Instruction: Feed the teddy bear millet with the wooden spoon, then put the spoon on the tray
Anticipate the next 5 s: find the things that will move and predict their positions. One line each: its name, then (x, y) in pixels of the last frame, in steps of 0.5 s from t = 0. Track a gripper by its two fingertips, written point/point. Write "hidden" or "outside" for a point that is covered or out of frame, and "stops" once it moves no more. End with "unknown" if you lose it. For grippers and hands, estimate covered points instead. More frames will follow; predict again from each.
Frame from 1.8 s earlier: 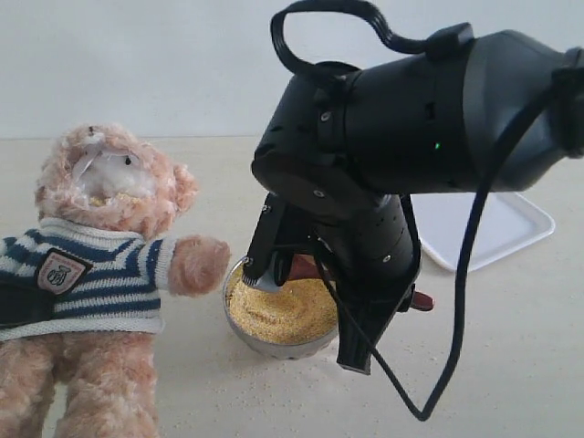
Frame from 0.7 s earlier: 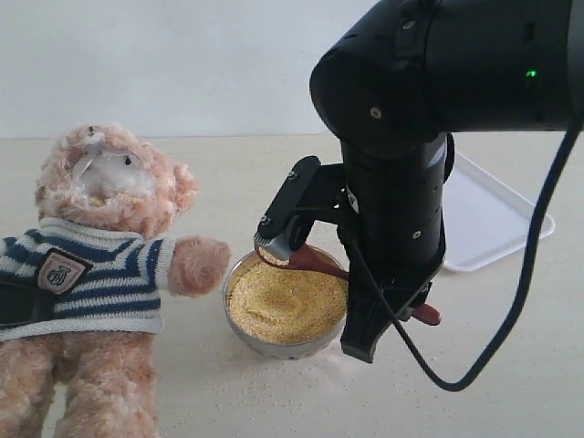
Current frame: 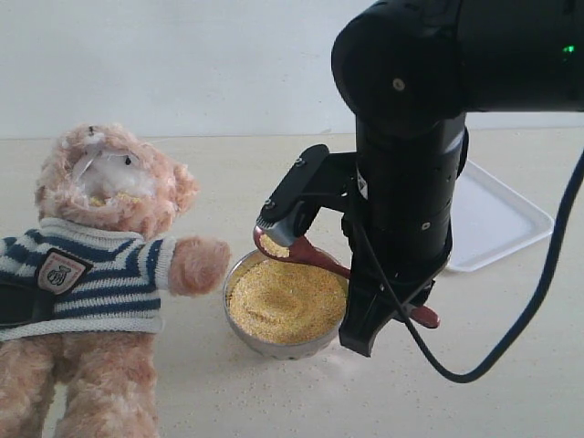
dark red wooden spoon: (341, 271) (339, 256) (298, 234) (257, 211) (218, 192) (190, 189) (182, 171) hidden hidden hidden hidden
robot's right gripper: (394, 319)/(401, 302) (393, 307)/(401, 289) (343, 282)/(350, 263) (325, 268)/(333, 248) (278, 250)/(286, 229) (231, 239)/(237, 218) (254, 190)/(256, 170) (238, 184)/(239, 164) (217, 171)/(217, 151) (242, 179)/(241, 159) (265, 172)/(264, 152)

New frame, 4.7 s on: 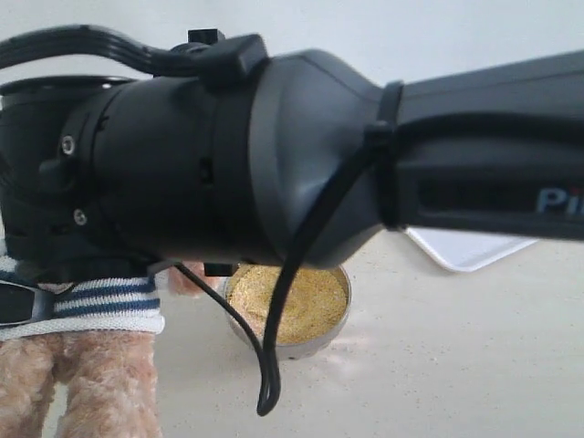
dark red wooden spoon: hidden hidden (306, 172) hidden hidden hidden hidden hidden (333, 305) stops
robot's right gripper: (248, 169)/(248, 148) (252, 154)/(250, 133) (315, 154)/(323, 133) (431, 254)/(435, 234) (414, 265)/(411, 246) (402, 266)/(397, 248) (400, 278)/(393, 261) (404, 294)/(398, 276) (382, 309)/(381, 291) (401, 311)/(405, 293) (384, 353)/(391, 336)

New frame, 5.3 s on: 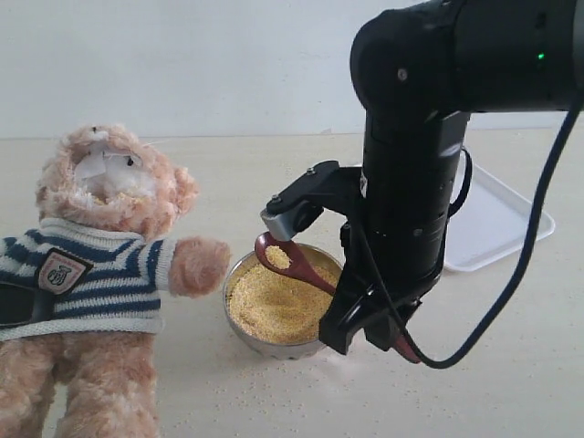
dark red wooden spoon: (332, 292) (337, 286) (344, 263) (352, 240) (290, 212) (229, 185) (184, 167) (169, 163) hidden hidden hidden
robot's right gripper: (377, 349)/(387, 335) (379, 344)/(389, 330) (402, 326)/(410, 310) (408, 275)/(412, 257) (349, 228)/(352, 209) (298, 206)/(301, 187) (232, 214)/(235, 195) (242, 188)/(245, 168) (243, 189)/(244, 169) (252, 206)/(252, 186) (252, 185)/(252, 165)

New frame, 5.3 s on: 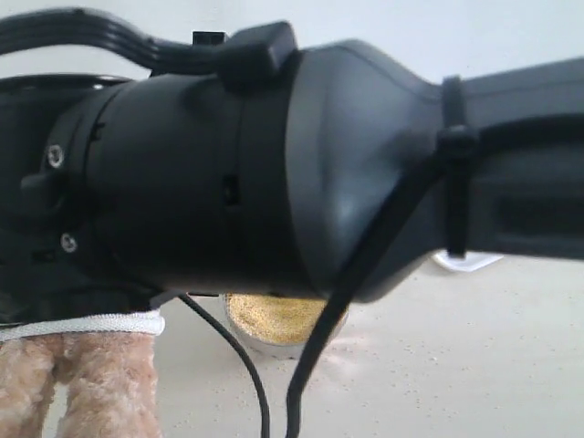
dark red wooden spoon: hidden hidden (429, 66) (484, 135) (457, 137) (439, 167) (431, 183) (409, 198) (404, 202) stops
robot's right gripper: (243, 178)/(244, 157) (271, 148)/(275, 126) (485, 140)/(504, 121) (504, 186)/(521, 177) (455, 180)/(468, 175) (446, 212)/(458, 209) (441, 222)/(452, 218) (427, 189)/(459, 180) (487, 134)/(488, 133) (575, 232)/(577, 232) outside

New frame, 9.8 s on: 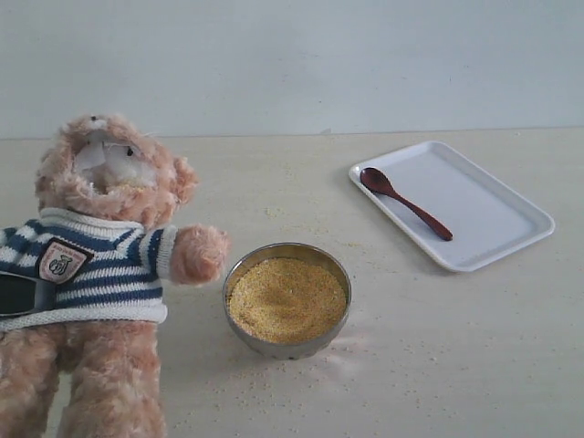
teddy bear in striped sweater: (89, 286) (35, 297) (62, 306) (73, 319) (81, 319) (89, 318) (98, 315) (116, 306) stops
robot's left gripper: (101, 283)/(107, 277) (34, 288)/(49, 286) (72, 299)/(83, 296) (88, 316)/(98, 311) (102, 295)/(111, 289) (113, 316)/(122, 310) (108, 320)/(132, 299) (88, 282)/(121, 259) (2, 137)/(28, 125) outside outside

